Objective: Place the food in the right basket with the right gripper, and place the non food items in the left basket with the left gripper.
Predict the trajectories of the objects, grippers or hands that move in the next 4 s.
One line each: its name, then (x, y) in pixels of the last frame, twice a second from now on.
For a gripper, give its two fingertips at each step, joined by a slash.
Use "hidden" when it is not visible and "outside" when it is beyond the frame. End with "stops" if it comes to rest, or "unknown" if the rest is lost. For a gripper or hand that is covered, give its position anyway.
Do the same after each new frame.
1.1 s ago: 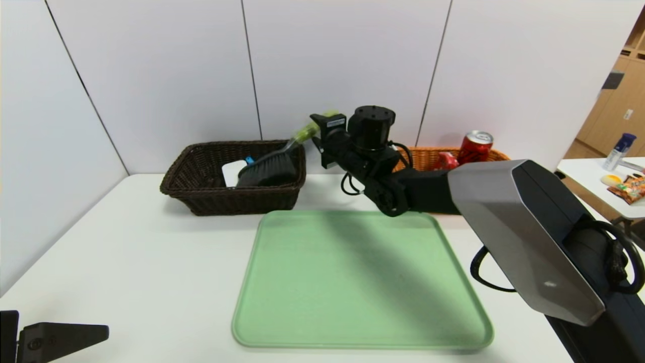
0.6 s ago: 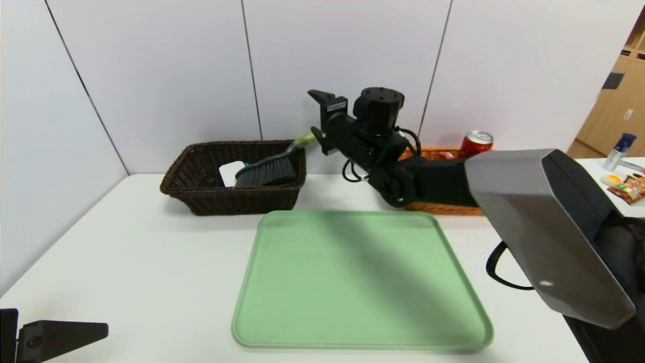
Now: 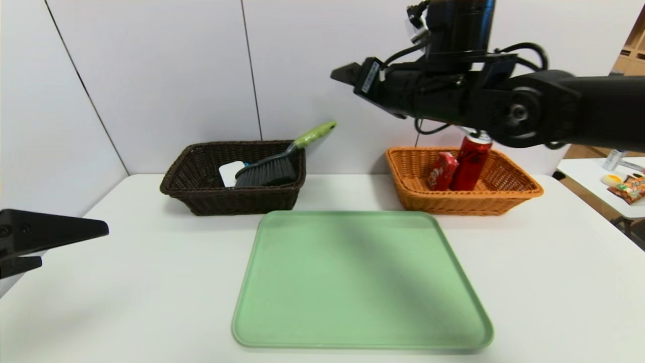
robot's left gripper: (32, 263)/(98, 231) outside/(15, 202) outside outside outside outside outside outside outside
robot's right gripper: (333, 70)/(368, 93) (475, 125)/(528, 119) outside outside outside (285, 112)/outside outside outside outside

